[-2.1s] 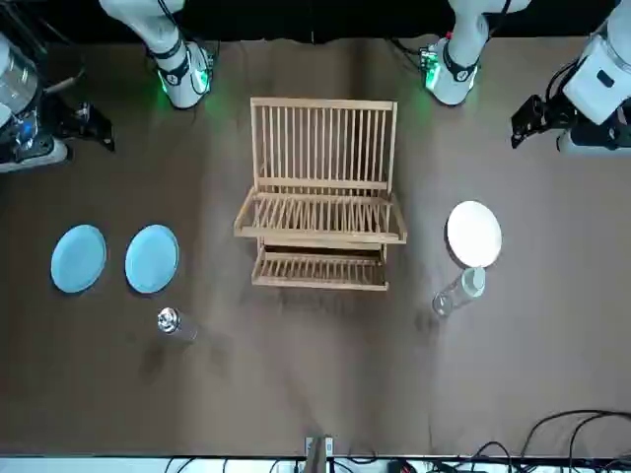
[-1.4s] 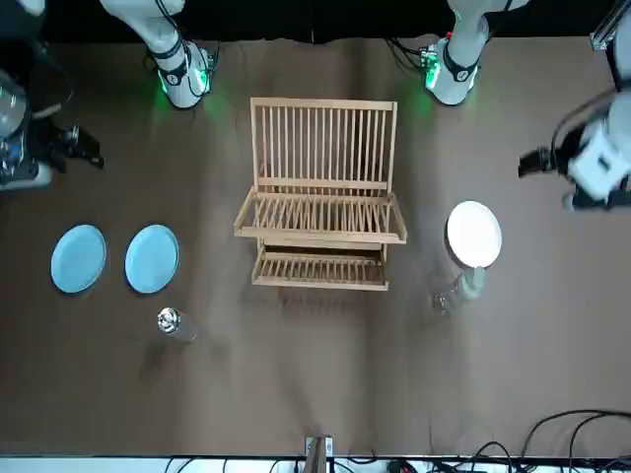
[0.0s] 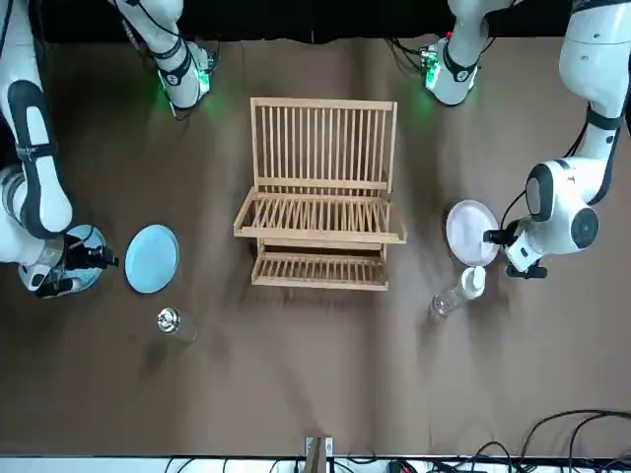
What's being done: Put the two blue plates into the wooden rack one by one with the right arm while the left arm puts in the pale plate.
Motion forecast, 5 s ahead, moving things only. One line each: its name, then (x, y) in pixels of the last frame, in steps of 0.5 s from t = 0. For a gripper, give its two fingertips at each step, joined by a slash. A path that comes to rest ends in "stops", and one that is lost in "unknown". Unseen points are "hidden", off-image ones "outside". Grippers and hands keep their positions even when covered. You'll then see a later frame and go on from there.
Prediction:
blue plate: (152, 258) (152, 258) (153, 258) (154, 256) (155, 227) (154, 165) (196, 127) (246, 134) (270, 138) (279, 145) (280, 152)
pale pink plate: (473, 233) (471, 232) (471, 231) (472, 229) (478, 212) (466, 137) (397, 122) (365, 146) (355, 154) (358, 160) (357, 159)
left gripper: (117, 265)/(118, 259) (128, 265)/(128, 260) (132, 265)/(131, 262) (132, 261)/(131, 258) (133, 236)/(132, 233) (130, 174)/(129, 171) (168, 130)/(167, 127) (220, 127)/(219, 124) (245, 127)/(244, 124) (255, 134)/(255, 129) (255, 145)/(258, 131)
right gripper: (484, 240)/(484, 233) (491, 239)/(492, 233) (492, 238)/(493, 235) (492, 236)/(493, 232) (505, 210)/(505, 207) (497, 136)/(497, 132) (421, 135)/(422, 131) (387, 153)/(388, 149) (374, 162)/(375, 155) (389, 177)/(391, 162) (444, 193)/(443, 179)

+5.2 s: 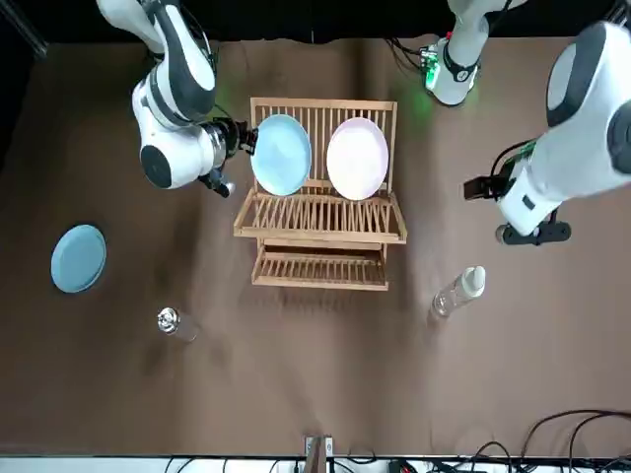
blue plate: (78, 258) (78, 258) (78, 258) (78, 258) (78, 258) (78, 258) (81, 257) (87, 256) (102, 227) (105, 162) (153, 135)
left gripper: (255, 150)/(259, 131) (190, 175)/(193, 162) (131, 204)/(134, 196) (81, 239)/(83, 232) (56, 253)/(57, 246) (60, 252)/(61, 248) (66, 253)/(66, 250) (69, 252)/(69, 249) (84, 232)/(84, 229) (86, 176)/(85, 173) (131, 141)/(130, 138)
right gripper: (465, 199)/(464, 185) (483, 193)/(481, 175) (497, 184)/(495, 165) (507, 169)/(505, 155) (513, 163)/(511, 150) stops

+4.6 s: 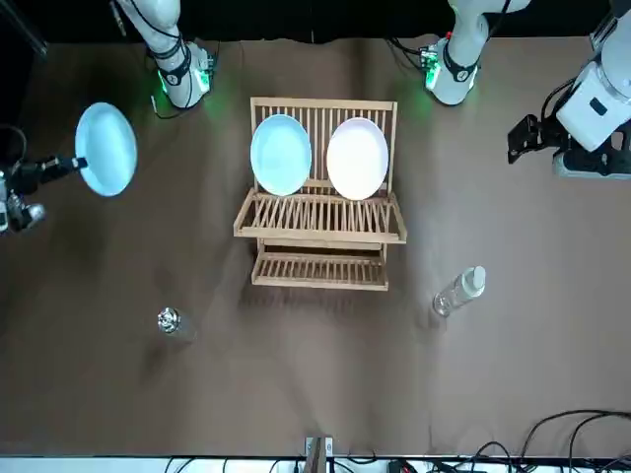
blue plate: (106, 149) (165, 131) (222, 119) (258, 141) (275, 146) (279, 148) (281, 157) stops
left gripper: (87, 164)/(86, 161) (142, 135)/(141, 132) (195, 112)/(194, 109) (235, 123)/(234, 120) (254, 124)/(253, 121) (258, 126)/(257, 123) (257, 148)/(261, 128) (236, 160)/(245, 133) (202, 161)/(211, 136) (156, 156)/(162, 138) (111, 152)/(113, 140)

